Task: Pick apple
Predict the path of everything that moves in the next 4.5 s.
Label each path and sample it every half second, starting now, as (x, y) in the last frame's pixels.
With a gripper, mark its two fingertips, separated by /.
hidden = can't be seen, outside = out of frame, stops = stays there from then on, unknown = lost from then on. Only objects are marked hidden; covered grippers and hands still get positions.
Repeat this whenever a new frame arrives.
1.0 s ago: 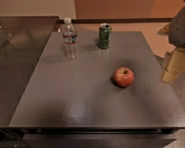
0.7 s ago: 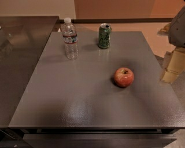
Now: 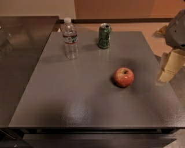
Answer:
red apple: (124, 77) (124, 77) (124, 77) (124, 77) (124, 77) (124, 78) (124, 78) (127, 70) (129, 60) (130, 49)
robot gripper: (153, 35)/(158, 85) (141, 42)/(147, 87) (130, 46)/(138, 88) (125, 51)/(133, 93) (121, 55)/(128, 96) (118, 63)/(123, 92) (117, 69)/(119, 87) (119, 62)/(121, 80) (121, 51)/(123, 71) (122, 39)/(125, 60)

